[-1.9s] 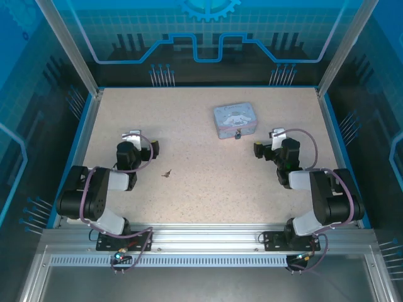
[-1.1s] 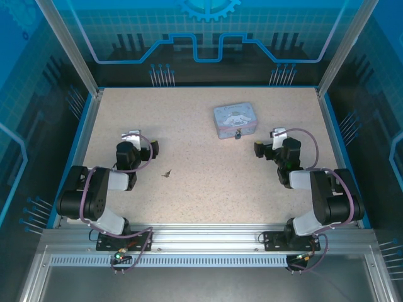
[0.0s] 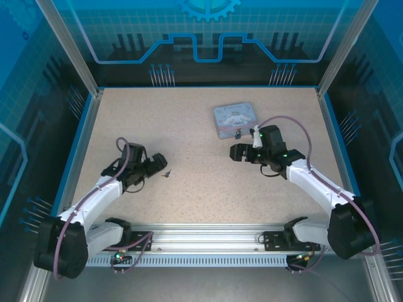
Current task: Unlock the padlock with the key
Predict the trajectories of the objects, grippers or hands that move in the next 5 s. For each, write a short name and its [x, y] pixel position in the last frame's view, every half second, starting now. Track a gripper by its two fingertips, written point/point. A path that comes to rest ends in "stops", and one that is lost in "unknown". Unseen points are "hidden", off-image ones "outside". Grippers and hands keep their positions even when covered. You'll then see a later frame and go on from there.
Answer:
small metal keys on a ring: [167, 174] hidden hidden hidden [175, 172] [175, 172] [175, 172] [175, 172] [175, 173] [182, 169] [195, 163]
robot's left gripper: [144, 173]/[162, 162] [154, 181]/[171, 170] [161, 176]/[180, 168] [193, 169]/[212, 164] [162, 152]/[180, 141] [140, 150]/[153, 135] [136, 151]/[146, 134] stops
robot's right gripper: [233, 151]/[250, 153] [227, 155]/[244, 157] [228, 154]/[246, 156] [230, 156]/[248, 158] [220, 161]/[233, 161] [180, 169]/[190, 165] [173, 173]/[181, 169] [173, 174]/[179, 170] [173, 174]/[179, 171] [174, 174]/[179, 171] [178, 174]/[178, 174]

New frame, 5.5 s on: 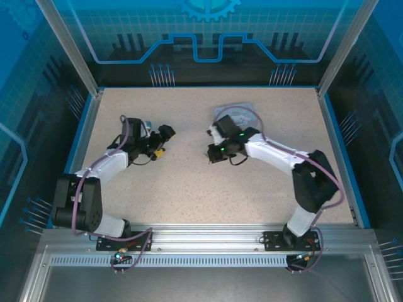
small metal keys on a ring: [208, 157] [217, 151] [222, 150] [224, 150] [225, 150] [225, 150] [225, 150] [225, 147] [220, 134] [219, 128] [219, 127]
robot's left gripper: [165, 149]/[175, 135] [208, 147]/[214, 138] [218, 141]/[222, 136] [222, 145]/[225, 140] [224, 147]/[226, 145] [225, 146]/[227, 143] [226, 145]/[226, 145] [224, 140]/[224, 140] [218, 129]/[218, 129] [218, 123]/[218, 123] [217, 122]/[217, 122]
robot's right gripper: [210, 157]/[210, 157] [224, 149]/[224, 149] [225, 150]/[225, 150] [227, 150]/[227, 150] [227, 150]/[227, 150] [227, 150]/[227, 150] [227, 150]/[227, 150] [232, 138]/[247, 141] [234, 128]/[238, 135] [222, 124]/[224, 128] [219, 125]/[220, 128]

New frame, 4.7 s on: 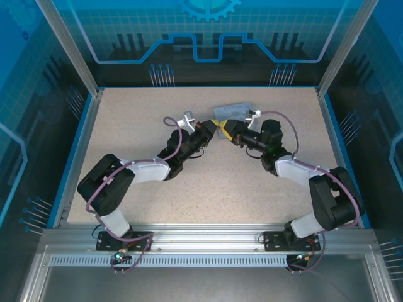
small metal keys on a ring: [219, 128] [219, 127] [219, 128] [218, 127] [220, 126] [227, 126] [245, 115] [262, 103] [258, 110] [246, 119] [232, 138]
light blue tin box: [236, 121] [236, 121] [236, 121] [236, 121] [236, 121] [236, 121] [236, 121] [236, 121] [235, 121] [227, 128] [211, 146]
small padlock: hidden hidden hidden hidden hidden [238, 135] [238, 135] [238, 135] [237, 135] [230, 143] [213, 163]
robot's left gripper: [217, 122]/[217, 122] [217, 122]/[217, 122] [216, 123]/[216, 123] [216, 122]/[216, 121] [215, 122]/[215, 122] [207, 127]/[211, 118] [192, 115]/[208, 107] [206, 123]/[225, 118] [206, 120]/[221, 113] [206, 125]/[221, 117] [188, 148]/[202, 139]
robot's right gripper: [221, 124]/[222, 128] [219, 126]/[220, 129] [219, 127]/[219, 129] [218, 127]/[219, 129] [218, 126]/[218, 126] [225, 127]/[225, 127] [247, 114]/[247, 114] [269, 102]/[269, 102] [255, 107]/[255, 107] [246, 119]/[246, 119] [231, 141]/[231, 141]

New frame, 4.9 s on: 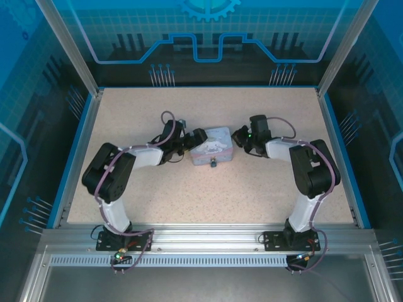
small metal keys on a ring: [232, 137] [231, 142] [229, 148] [227, 153] stops
light blue tin box: [211, 146] [210, 147] [209, 149] [208, 150] [209, 149] [211, 146] [212, 144] [213, 143] [215, 142] stops
robot's left gripper: [191, 145]/[205, 137] [180, 139]/[195, 130] [179, 157]/[195, 153] [190, 176]/[208, 176] [199, 173]/[215, 175] [203, 165]/[220, 169] [206, 162]/[224, 168] [214, 162]/[230, 169] [214, 159]/[229, 162] stops
robot's right gripper: [232, 137]/[232, 137] [241, 137]/[241, 137] [238, 138]/[238, 138] [228, 152]/[228, 152] [226, 152]/[226, 152] [228, 149]/[228, 149] stops

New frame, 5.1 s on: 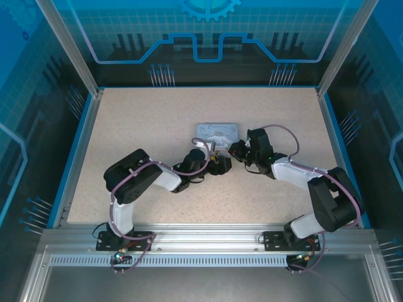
small metal keys on a ring: [227, 152] [230, 147] [232, 143] [232, 142] [232, 142] [231, 142] [231, 142] [231, 142] [232, 143] [236, 147] [239, 167]
small padlock: [217, 157] [218, 156] [218, 156] [219, 155] [219, 155] [219, 154] hidden hidden hidden [219, 152] [223, 148]
robot's left gripper: [217, 159]/[231, 161] [216, 159]/[229, 160] [217, 159]/[230, 160] [219, 158]/[231, 161] [221, 157]/[231, 158] [223, 158]/[230, 157] [222, 158]/[228, 157] [223, 157]/[226, 156] [221, 156]/[222, 155] [218, 155]/[219, 155] [223, 150]/[223, 149]
robot's right gripper: [230, 149]/[230, 149] [235, 137]/[235, 137] [235, 139]/[235, 139] [234, 140]/[234, 140] [234, 140]/[234, 140] [234, 140]/[234, 140] [234, 140]/[234, 140] [234, 140]/[234, 140] [234, 139]/[234, 139] [238, 147]/[238, 147] [242, 167]/[242, 167]

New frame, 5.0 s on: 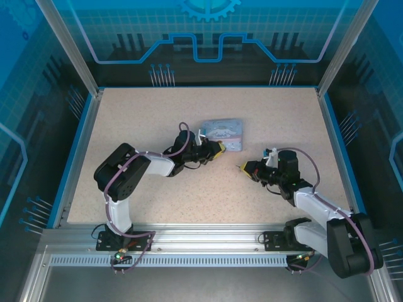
small metal keys on a ring: [239, 167] [234, 161] [230, 154] [228, 150] [226, 148] [224, 147] [223, 147] [221, 144] [220, 142] stops
light blue tin box: [222, 135] [219, 135] [217, 137] [216, 137] [216, 137] [215, 137] [215, 137] [212, 135] [211, 134] stops
small padlock: [223, 148] [222, 145] [221, 144] [221, 144] [221, 144] [221, 144] [221, 144] [218, 141] [217, 140] stops
robot's left gripper: [223, 150]/[223, 149] [221, 147]/[222, 146] [220, 144]/[220, 143] [220, 144]/[220, 143] [220, 145]/[220, 144] [220, 144]/[220, 143] [219, 144]/[220, 143] [217, 142]/[217, 141] stops
robot's right gripper: [242, 167]/[242, 167] [237, 161]/[237, 161] [233, 154]/[233, 154] [231, 149]/[231, 149] [229, 148]/[229, 148] [228, 146]/[228, 146] [226, 147]/[226, 147] [224, 143]/[224, 143] stops

